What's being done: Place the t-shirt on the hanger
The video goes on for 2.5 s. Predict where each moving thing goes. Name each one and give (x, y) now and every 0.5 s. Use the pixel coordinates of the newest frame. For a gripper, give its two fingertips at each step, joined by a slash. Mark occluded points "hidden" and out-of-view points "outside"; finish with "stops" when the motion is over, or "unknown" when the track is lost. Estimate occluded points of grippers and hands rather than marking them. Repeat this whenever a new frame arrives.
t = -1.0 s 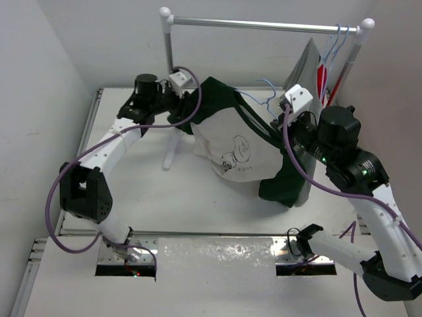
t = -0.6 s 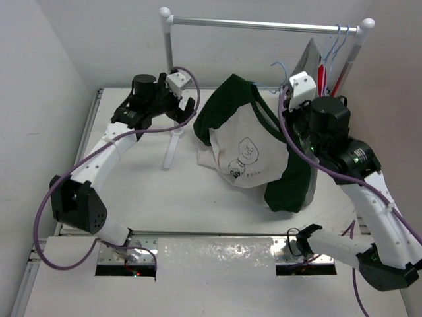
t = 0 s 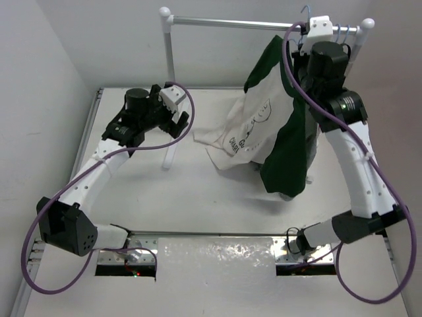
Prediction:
light blue wire hanger: (299, 48) (292, 58) stops
robot's left gripper: (170, 104)/(188, 123) (167, 121)/(184, 138) (153, 136)/(172, 150) (128, 137)/(151, 146) (120, 141)/(143, 148) (123, 144)/(146, 150)
robot's right gripper: (303, 64)/(304, 64) (291, 82)/(298, 81) (279, 120)/(307, 114) (267, 170)/(282, 136) (228, 169)/(244, 155) (248, 178)/(267, 166)

